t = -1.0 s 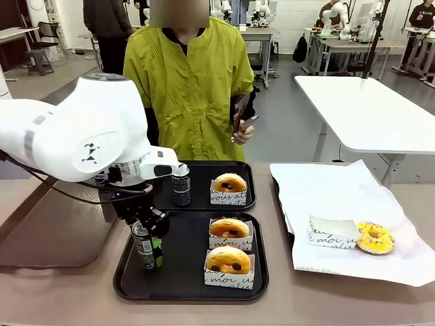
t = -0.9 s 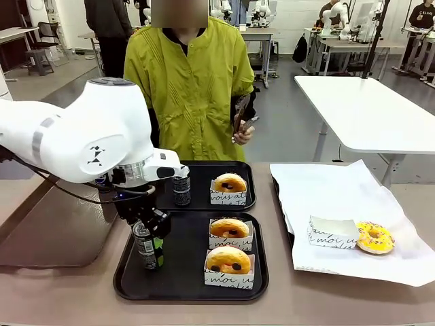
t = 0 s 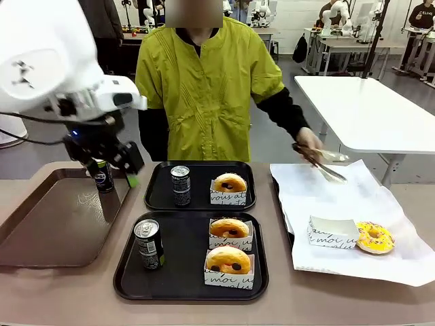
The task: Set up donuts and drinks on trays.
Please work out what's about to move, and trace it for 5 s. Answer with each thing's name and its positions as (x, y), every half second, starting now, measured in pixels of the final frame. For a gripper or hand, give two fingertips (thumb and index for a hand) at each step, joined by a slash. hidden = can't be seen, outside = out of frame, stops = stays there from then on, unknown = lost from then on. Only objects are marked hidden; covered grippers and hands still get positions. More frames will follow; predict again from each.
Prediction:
yellow sprinkled donut: (374, 238) (376, 241) (377, 244) (374, 228) (353, 159) (328, 132) (325, 126) (297, 110) (259, 117) (221, 130) (220, 153)
white paper box with lettering: (333, 233) (333, 233) (333, 234) (332, 234) (330, 232) (330, 230) (327, 217) (246, 159) (218, 145) (207, 145) (218, 161)
metal tongs: (322, 162) (344, 186) (361, 206) (354, 199) (333, 156) (313, 134) (311, 130) (293, 120) (271, 118) (249, 119) (265, 114)
hand on the left: outside outside outside (184, 159)/(181, 166) (238, 149)/(240, 156) (303, 193)/(309, 206) (307, 205)/(315, 212) (232, 145)/(236, 153) (204, 131)/(209, 142) (193, 133)/(199, 146) (204, 150)/(209, 161)
hand on the right: (313, 156)/(322, 160) (330, 176)/(340, 181) (342, 193)/(354, 198) (338, 187)/(349, 194) (324, 155)/(331, 157) (310, 134)/(304, 141) (308, 131)/(300, 138) (287, 123)/(287, 131) (271, 120)/(272, 128) (257, 117)/(258, 127) (266, 115)/(268, 125)
robot's left gripper: (133, 183)/(98, 175) (85, 155)/(48, 154) (54, 159)/(16, 160) (59, 158)/(22, 159) (59, 158)/(22, 159) (56, 160)/(19, 163) outside outside outside outside outside

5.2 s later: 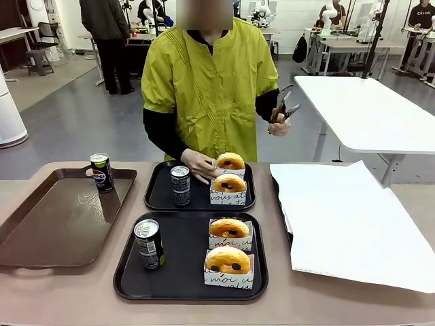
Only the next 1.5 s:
metal tongs: (281, 110) (269, 109) (257, 109) (252, 110)
hand on the left: (214, 161)/(217, 170) (181, 159)/(178, 167) outside outside
hand on the right: (275, 114)/(277, 124) (262, 113)/(264, 123) (251, 112)/(252, 123) (246, 112)/(247, 124)

